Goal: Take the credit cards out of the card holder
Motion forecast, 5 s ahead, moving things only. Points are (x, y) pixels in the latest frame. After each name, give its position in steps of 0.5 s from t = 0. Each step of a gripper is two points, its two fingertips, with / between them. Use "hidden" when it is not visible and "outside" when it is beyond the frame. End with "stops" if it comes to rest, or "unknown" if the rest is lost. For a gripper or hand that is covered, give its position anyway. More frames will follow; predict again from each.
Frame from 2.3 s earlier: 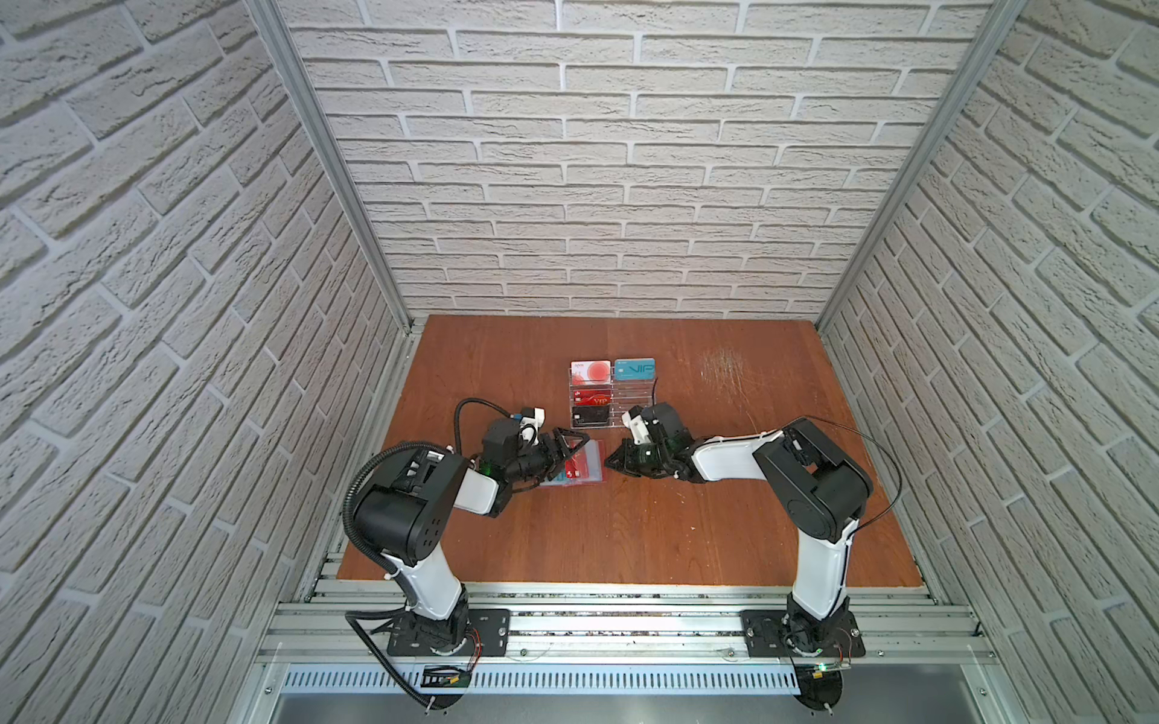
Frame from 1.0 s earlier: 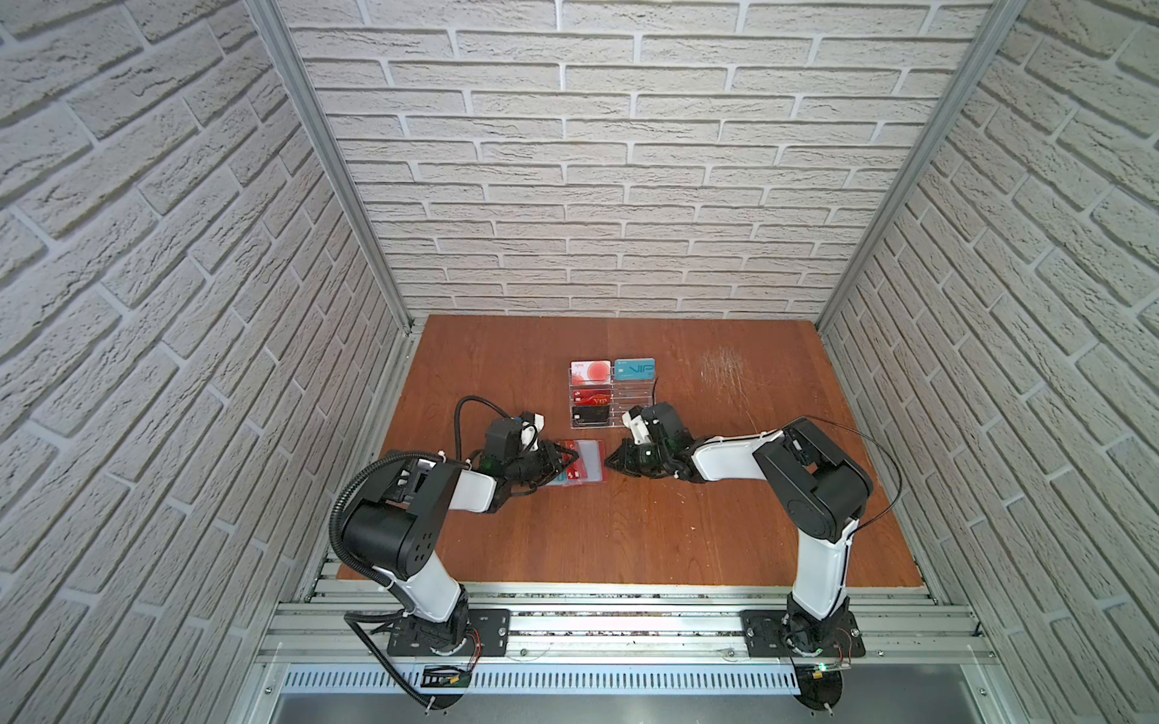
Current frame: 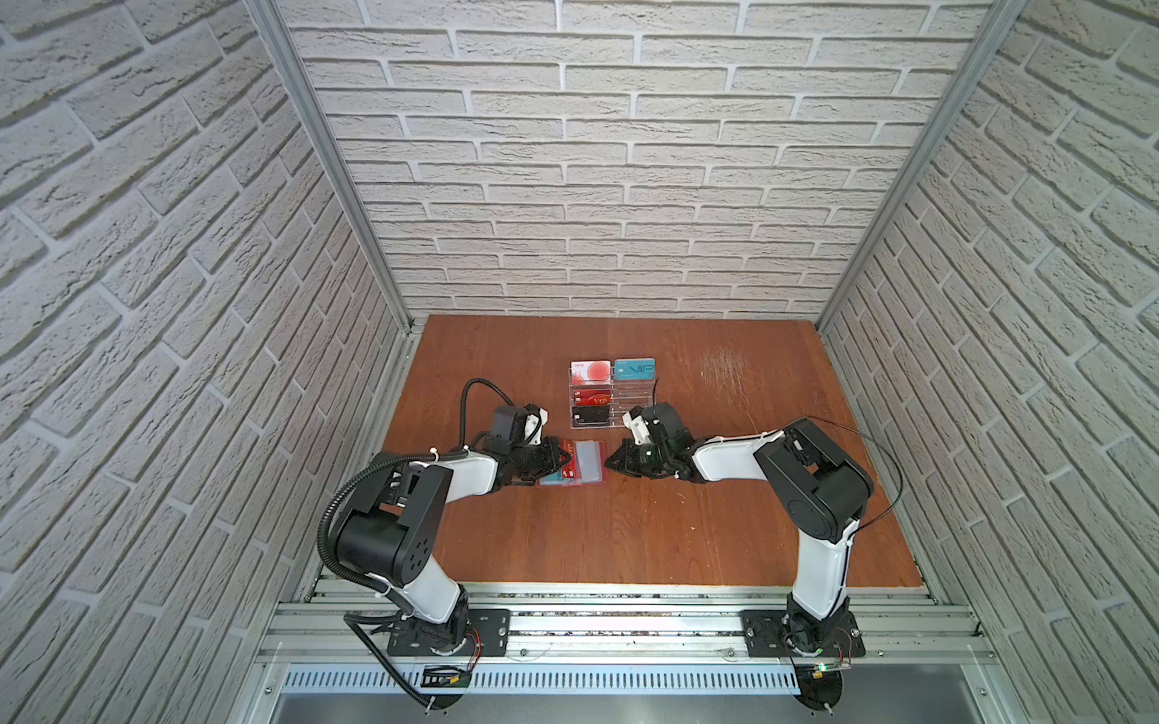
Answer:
red credit card: (567, 460) (564, 440) (573, 405) (591, 393) hidden hidden hidden hidden hidden hidden hidden
left gripper: (570, 454)/(565, 462) (565, 434)/(563, 441) (575, 398)/(572, 405) (592, 387)/(587, 394) (595, 392)/(590, 399) stops
right gripper: (607, 458)/(607, 465) (608, 458)/(608, 466) (613, 451)/(617, 463) (633, 433)/(645, 456) (647, 427)/(660, 455) stops

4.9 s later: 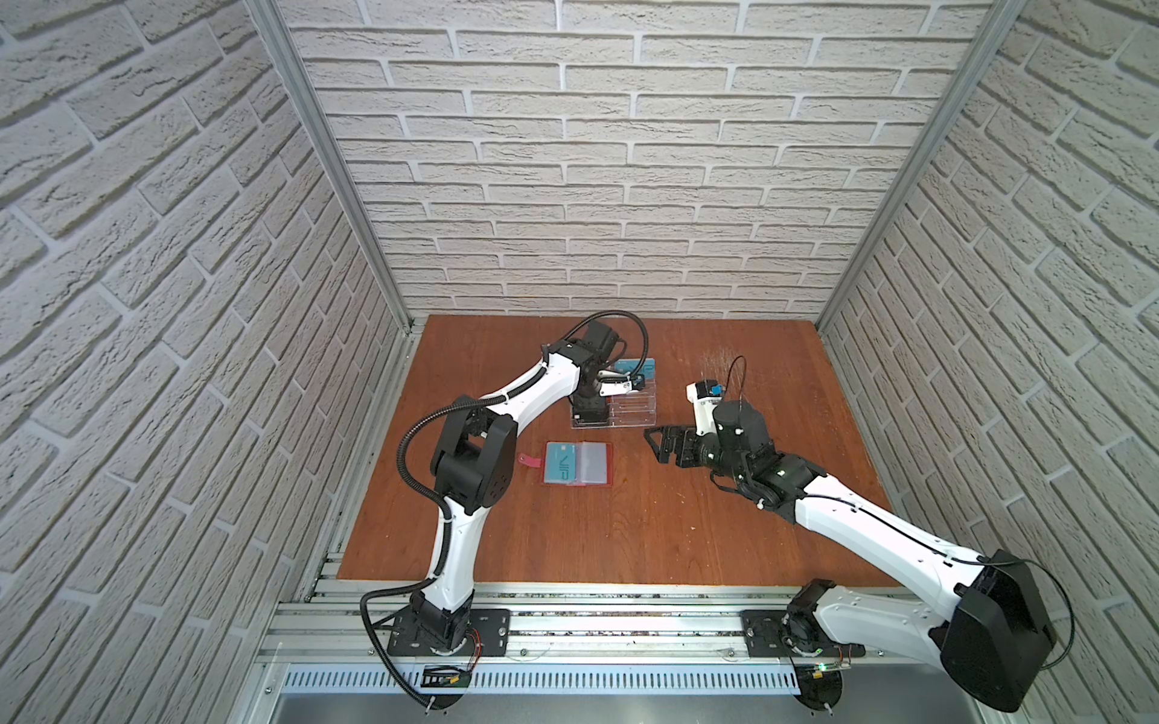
left gripper: (594, 398)/(590, 405) (594, 398)/(590, 405) (594, 397)/(590, 407) (595, 394)/(589, 409) (598, 390)/(587, 410) (586, 407)/(577, 429) (568, 431)/(564, 455) (550, 455)/(551, 480) (534, 458)/(537, 487) (548, 443)/(550, 470) (557, 430)/(556, 455)
right gripper: (645, 431)/(659, 460) (645, 431)/(659, 460) (645, 431)/(659, 460) (643, 432)/(658, 461) (643, 433)/(657, 462) (632, 442)/(646, 469) (616, 454)/(629, 478) (600, 466)/(613, 488) (593, 467)/(604, 490) (584, 459)/(593, 484) (566, 455)/(575, 477)

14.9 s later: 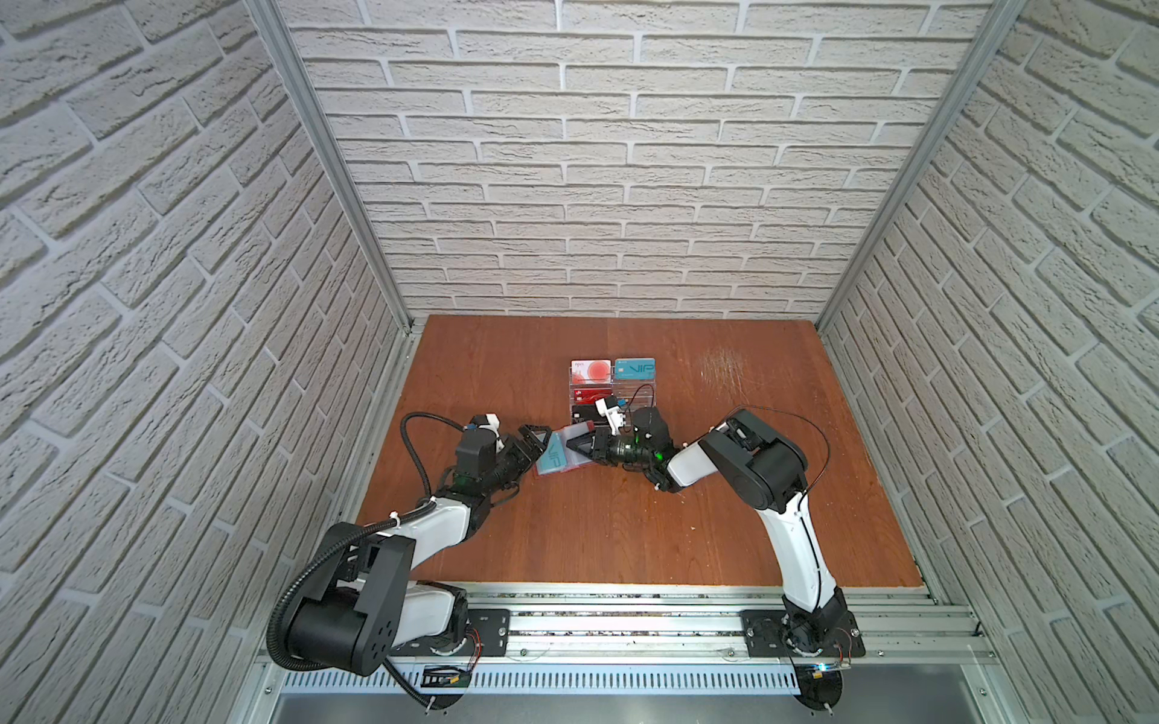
right gripper: (565, 442)/(570, 449) (560, 445)/(565, 454) (556, 445)/(561, 454) (552, 443)/(558, 453) (548, 441)/(554, 452) (543, 441)/(551, 453) (539, 445)/(548, 457) (536, 442)/(545, 455) (539, 443)/(547, 454) (547, 445)/(552, 453) (549, 445)/(554, 452)

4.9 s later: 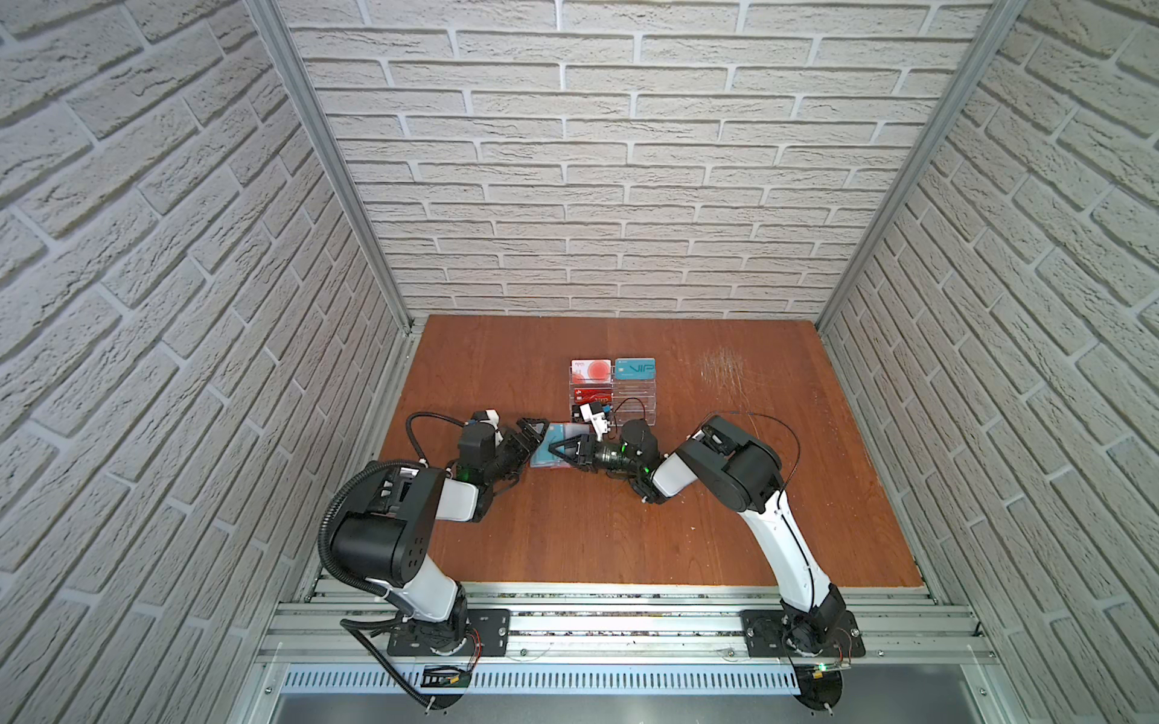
teal credit card: (551, 445) (552, 444) (552, 443) (552, 443) (554, 442) (554, 442) (554, 441) (555, 439) (559, 434) (577, 416) (590, 402)
right gripper: (549, 445)/(554, 453) (552, 444)/(556, 451) (555, 442)/(559, 449) (556, 442)/(560, 449) (557, 442)/(561, 449) (558, 441)/(561, 448) (559, 440)/(562, 447) (561, 439)/(565, 446) (567, 435)/(571, 442) (587, 417)/(590, 425) (603, 404)/(605, 411)

